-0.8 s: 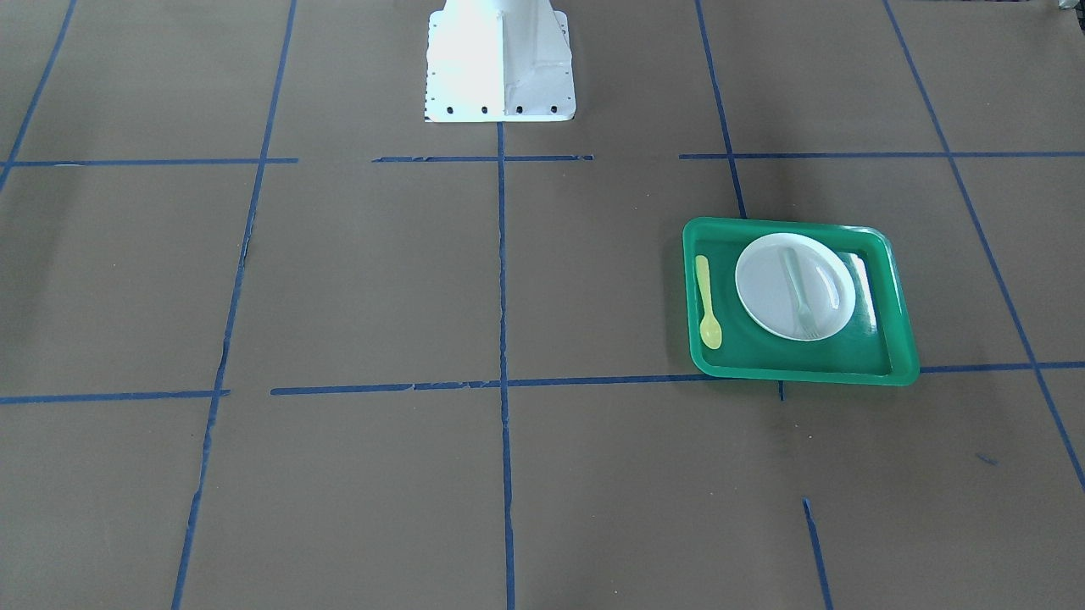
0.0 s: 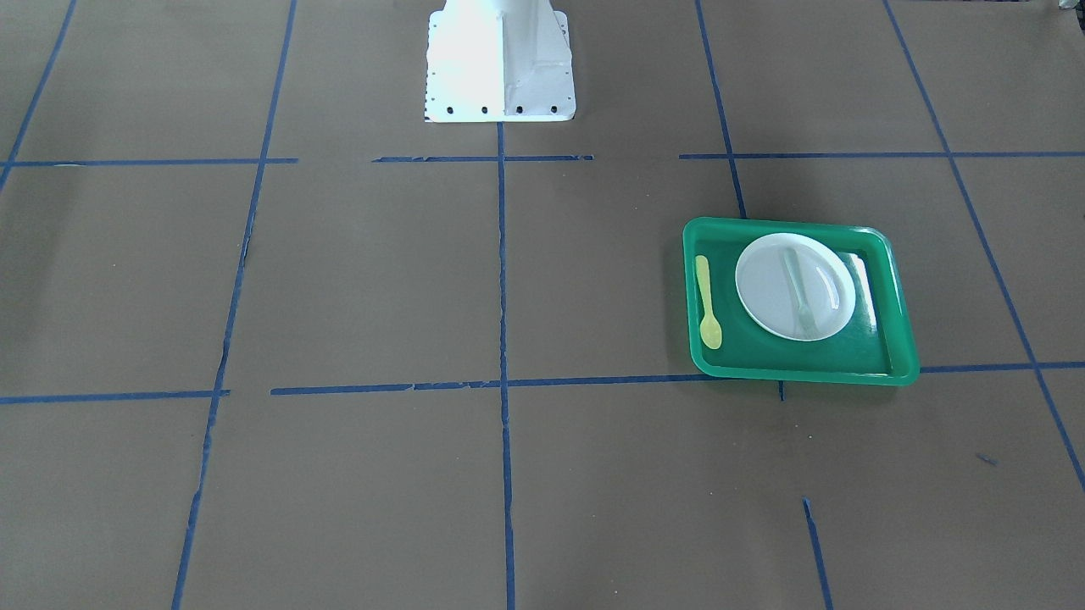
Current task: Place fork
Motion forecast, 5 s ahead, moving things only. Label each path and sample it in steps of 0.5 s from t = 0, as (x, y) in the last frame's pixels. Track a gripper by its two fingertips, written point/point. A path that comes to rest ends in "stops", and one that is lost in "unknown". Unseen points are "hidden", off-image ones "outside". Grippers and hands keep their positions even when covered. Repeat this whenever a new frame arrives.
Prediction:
pale green plastic fork: (798, 290) (798, 290) (798, 290) (798, 290) (798, 290) (799, 290) (800, 290) (800, 290) (800, 286) (814, 283) (844, 283)
robot's left gripper: outside (1003, 261)/(940, 253) (883, 283)/(823, 280) (839, 301)/(782, 300) (828, 305)/(778, 304) (821, 305)/(782, 304) (820, 305)/(783, 304) (811, 305)/(789, 305) (803, 304)/(795, 304) (804, 282)/(796, 282) (835, 289)/(826, 288)

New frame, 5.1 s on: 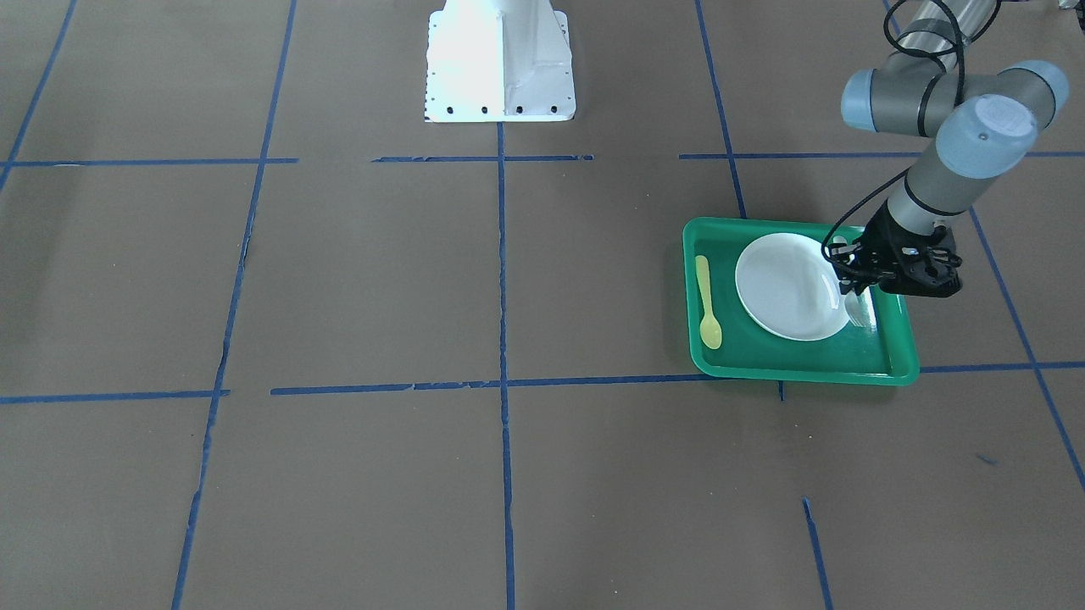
pale green plastic fork: (849, 283) (869, 288) (886, 294) (877, 299) (867, 304) stops
robot's left gripper: (848, 293)/(839, 292) (892, 301)/(883, 300) (889, 302)/(880, 301) (890, 302)/(871, 301) (922, 300)/(864, 295) (1060, 299)/(983, 287) outside outside outside stops

